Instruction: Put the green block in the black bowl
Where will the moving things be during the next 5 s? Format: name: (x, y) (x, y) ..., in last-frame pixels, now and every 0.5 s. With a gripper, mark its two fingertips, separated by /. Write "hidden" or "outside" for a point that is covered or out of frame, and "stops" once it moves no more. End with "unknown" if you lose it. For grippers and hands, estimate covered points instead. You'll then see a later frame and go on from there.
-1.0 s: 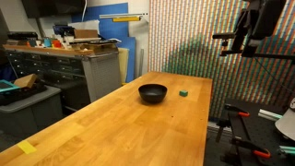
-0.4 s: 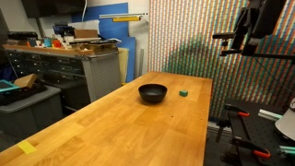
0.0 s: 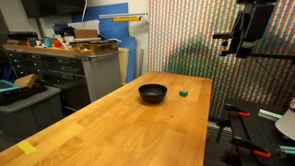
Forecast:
gripper: (231, 50)/(239, 57) (217, 53)/(216, 59) (205, 56)/(199, 62) (200, 65)/(192, 70) (194, 70)/(186, 74) (192, 75)/(183, 80) (190, 82)/(182, 87) (189, 87)/(182, 92) (187, 89)/(180, 94) (184, 92)/(180, 95) (184, 92)/(181, 94)

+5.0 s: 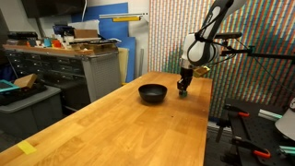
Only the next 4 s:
green block: (183, 94) (182, 86) (176, 76) (168, 80) (161, 85) (155, 89) (154, 91) stops
gripper: (184, 92)/(181, 94) (182, 84)/(179, 87) (176, 74)/(173, 77) (166, 72)/(164, 75) (159, 81)/(157, 83) (155, 87)/(153, 90) (151, 84)/(147, 90) (151, 76)/(146, 82) (155, 63)/(152, 68)

